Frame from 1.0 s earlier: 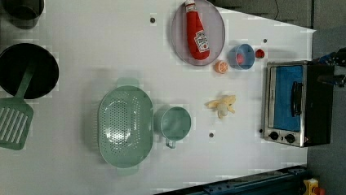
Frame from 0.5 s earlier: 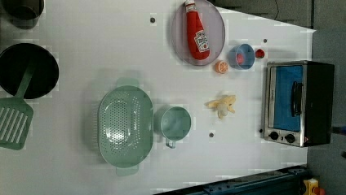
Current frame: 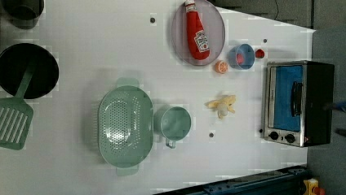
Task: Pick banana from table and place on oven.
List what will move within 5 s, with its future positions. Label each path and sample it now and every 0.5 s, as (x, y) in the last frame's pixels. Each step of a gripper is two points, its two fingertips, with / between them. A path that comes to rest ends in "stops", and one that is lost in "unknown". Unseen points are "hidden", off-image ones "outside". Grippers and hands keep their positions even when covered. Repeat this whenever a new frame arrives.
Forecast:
peeled toy banana: (222, 106) (222, 106) (222, 106) (222, 106) (221, 106) (229, 102) (270, 90) (312, 82) (319, 92) (326, 102) (320, 101)
black robot gripper: (323, 107)/(342, 127) (253, 99)/(269, 117) (238, 93)/(251, 110) (222, 99)/(235, 115) (215, 106)/(225, 113) (224, 102)/(232, 108) (263, 90)/(272, 98) (304, 82)/(315, 92) (313, 92)/(323, 100) (322, 101)/(331, 109) (319, 93)/(328, 108)

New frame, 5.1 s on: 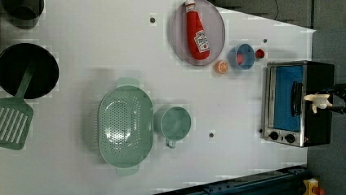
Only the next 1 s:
black robot gripper: (319, 92)/(328, 108) (321, 99)/(333, 116) (328, 77)/(343, 93)

